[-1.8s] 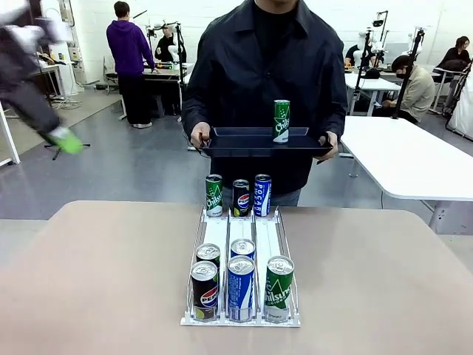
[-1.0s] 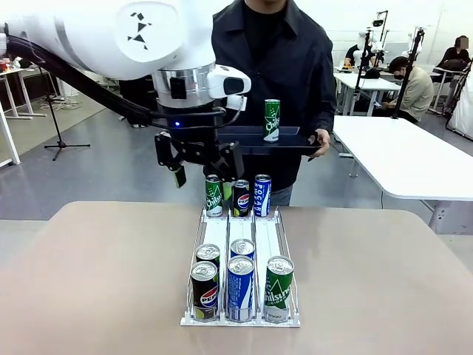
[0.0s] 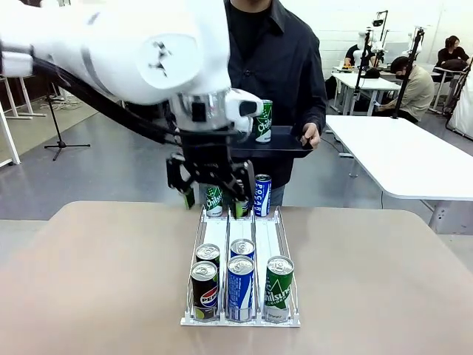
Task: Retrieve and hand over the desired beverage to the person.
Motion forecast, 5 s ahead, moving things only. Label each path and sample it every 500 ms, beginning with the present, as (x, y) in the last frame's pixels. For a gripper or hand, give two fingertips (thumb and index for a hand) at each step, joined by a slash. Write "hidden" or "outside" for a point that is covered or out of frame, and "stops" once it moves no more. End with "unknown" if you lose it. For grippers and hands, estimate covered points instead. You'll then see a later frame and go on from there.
blue Pocari Sweat can: (240, 289) (240, 289) (240, 289) (240, 289) (241, 289) (241, 288) (240, 282) (235, 251) (228, 193) (227, 166) (229, 167)
blue Pocari Sweat can: (242, 270) (242, 270) (242, 270) (242, 270) (242, 270) (242, 270) (241, 270) (241, 278) (242, 289) stops
hand on the left: outside outside outside outside outside outside outside outside (174, 135)/(176, 146) (171, 139)/(175, 149) (169, 146)/(173, 156)
hand on the right: (306, 135)/(310, 146) (303, 133)/(309, 144) (301, 135)/(308, 144) (299, 135)/(306, 144) (298, 135)/(306, 144) (298, 136)/(306, 145) (297, 136)/(305, 145) (296, 135)/(304, 144) (296, 134)/(304, 143) (301, 135)/(308, 145) (313, 139)/(319, 150)
robot's left gripper: (235, 213)/(192, 204) (260, 240)/(216, 234) (265, 255)/(220, 251) (261, 271)/(217, 265) (261, 277)/(217, 271) (246, 276)/(238, 275) (253, 276)/(231, 273) (251, 247)/(221, 243) (247, 164)/(211, 162) (244, 142)/(209, 140) (247, 143)/(212, 142)

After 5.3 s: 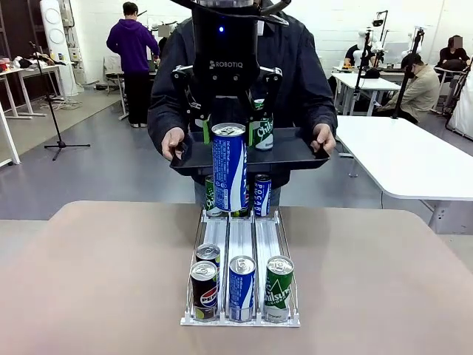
blue Pocari Sweat can: (230, 167) (222, 153) (214, 139) (206, 128) (197, 121) (197, 122) (205, 138) (203, 145) (205, 145) (211, 143) (228, 138)
green Chilsung Cider can: (263, 125) (266, 128) (269, 132) (271, 134) (270, 133) (266, 135) (265, 134) (265, 136) (266, 137) (271, 135) (287, 132)
black serving tray: (248, 152) (250, 157) (253, 161) (254, 163) (252, 163) (248, 164) (245, 163) (245, 166) (248, 166) (253, 164) (269, 160)
hand on the left: (167, 150)/(171, 160) (166, 154)/(171, 163) (166, 158)/(171, 167) (165, 160)/(170, 168) (162, 159)/(167, 168) (157, 157)/(163, 166) (154, 156)/(160, 166) (154, 160)/(160, 169) (156, 160)/(161, 169) (161, 157)/(166, 166) (179, 152)/(184, 161)
hand on the right: (320, 141)/(325, 152) (326, 145)/(331, 157) (331, 149)/(336, 161) (334, 152)/(339, 164) (334, 152)/(339, 164) (330, 155)/(335, 169) (329, 155)/(334, 169) (329, 158)/(333, 171) (330, 159)/(335, 172) (335, 158)/(339, 169) (351, 153)/(355, 165)
robot's left gripper: (247, 143)/(212, 142) (247, 143)/(212, 142) (244, 140)/(210, 139) (215, 99)/(187, 100) (207, 98)/(182, 99) (209, 102)/(183, 104) (216, 120)/(192, 121) (220, 124)/(185, 124) (221, 122)/(182, 122) (220, 100)/(178, 98) (187, 108)/(140, 105)

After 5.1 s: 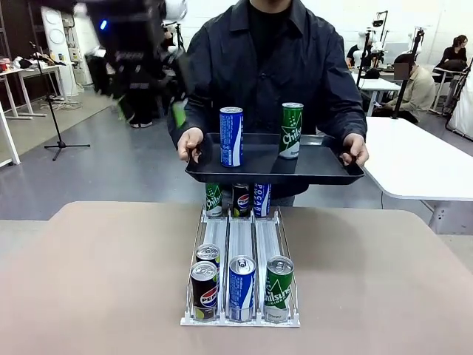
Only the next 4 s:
blue Pocari Sweat can: (231, 137) (256, 133) (300, 123) (344, 114) (390, 118) (416, 139) (428, 153) (431, 160) (433, 165)
green Chilsung Cider can: (290, 131) (304, 127) (324, 116) (343, 106) (367, 109) (387, 128) (395, 141) (398, 147) (400, 152)
black serving tray: (272, 159) (292, 154) (320, 140) (349, 127) (383, 126) (407, 146) (416, 159) (416, 164) (416, 169)
hand on the left: (183, 152)/(187, 160) (211, 148)/(217, 158) (271, 139)/(274, 150) (330, 129)/(332, 141) (394, 141)/(390, 149) (426, 160)/(419, 167) (430, 172)/(425, 178) (420, 175)/(415, 180) (412, 177)/(406, 183)
hand on the right: (355, 152)/(358, 164) (363, 144)/(367, 155) (367, 125)/(369, 135) (371, 107)/(372, 115) (377, 106)/(378, 112) (384, 122)/(386, 129) (380, 134)/(380, 141) (365, 138)/(364, 145) (353, 141)/(352, 148)
robot's left gripper: (178, 126)/(131, 122) (165, 168)/(119, 162) (165, 167)/(119, 160) (152, 157)/(111, 148) (69, 131)/(47, 123) (34, 143)/(17, 144) (28, 141)/(12, 144) stops

